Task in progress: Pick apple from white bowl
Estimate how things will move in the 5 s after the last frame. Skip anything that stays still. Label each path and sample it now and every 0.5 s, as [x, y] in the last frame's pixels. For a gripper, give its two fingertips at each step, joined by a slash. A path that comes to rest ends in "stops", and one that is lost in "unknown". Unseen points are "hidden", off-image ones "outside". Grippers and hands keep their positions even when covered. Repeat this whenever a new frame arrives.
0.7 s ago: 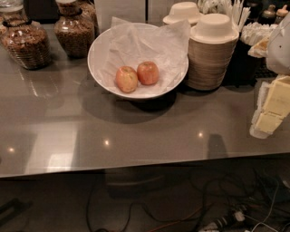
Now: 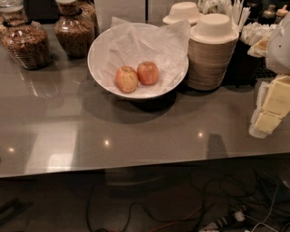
robot gripper: [256, 135]/[249, 53] [220, 119]/[224, 47] [185, 100]/[196, 35] [161, 81]/[169, 20] [154, 76]/[161, 16] [154, 77]/[159, 21] [148, 77]/[151, 35] [149, 82]/[150, 43] [149, 85]/[150, 48] [148, 87]/[150, 52] [146, 84]/[145, 61]

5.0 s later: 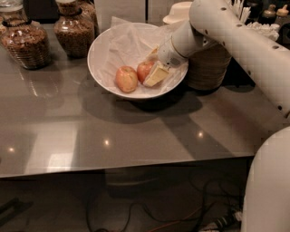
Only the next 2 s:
red apple: [148, 72] [148, 73] [146, 68] [145, 60] [146, 56]
robot gripper: [146, 84]/[145, 61] [146, 85]/[145, 62] [145, 80]/[144, 56] [144, 74]/[144, 48] [146, 71]/[145, 42]

